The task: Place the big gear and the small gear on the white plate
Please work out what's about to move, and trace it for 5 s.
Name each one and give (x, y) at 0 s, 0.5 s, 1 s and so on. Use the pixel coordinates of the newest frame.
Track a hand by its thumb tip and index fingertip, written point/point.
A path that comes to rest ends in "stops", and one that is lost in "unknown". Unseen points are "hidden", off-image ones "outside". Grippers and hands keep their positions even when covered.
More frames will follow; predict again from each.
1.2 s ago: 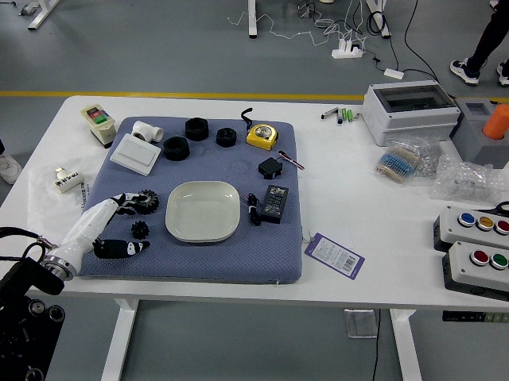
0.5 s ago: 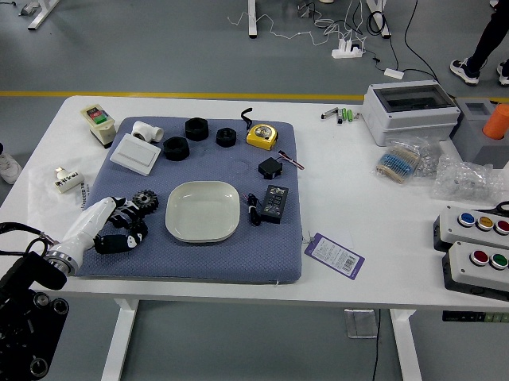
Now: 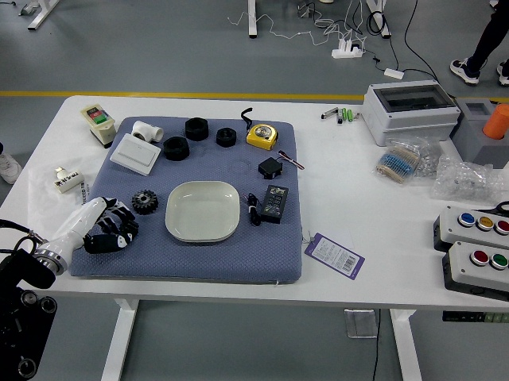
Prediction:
small black gear: (130, 229) (165, 199) (192, 204) (179, 202) (185, 202) stops
big black gear: (145, 202) (145, 202) (145, 202) (145, 202) (145, 202) (145, 202) (145, 202) (145, 202) (145, 202) (144, 199) (151, 186)
white five-fingered robot hand: (131, 236)/(134, 218) (163, 208)/(169, 191) (192, 213)/(196, 196) (198, 216)/(192, 168) (165, 209)/(166, 168) (147, 215)/(157, 186) (155, 217)/(162, 190) (156, 215)/(162, 189) (153, 214)/(160, 188) (150, 211)/(157, 190) (158, 197)/(165, 175)

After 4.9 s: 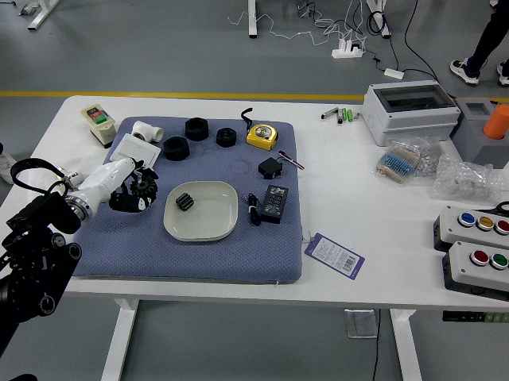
big black gear: (144, 188) (179, 176) (211, 197) (209, 211) (210, 218) (212, 221) stops
white five-fingered robot hand: (151, 199)/(157, 177) (184, 190)/(194, 166) (213, 212)/(227, 190) (211, 226)/(225, 206) (212, 232)/(228, 201) (210, 231)/(229, 179) (185, 210)/(193, 150) (143, 190)/(133, 127) (88, 195)/(69, 141) (84, 195)/(75, 156) (87, 200)/(89, 174)

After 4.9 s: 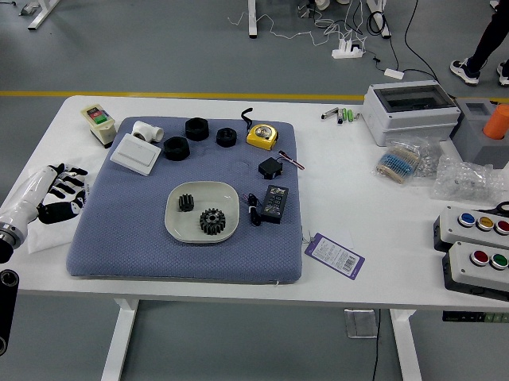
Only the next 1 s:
white five-fingered robot hand: (84, 196)/(87, 173) (97, 214)/(93, 179) (97, 216)/(93, 179)

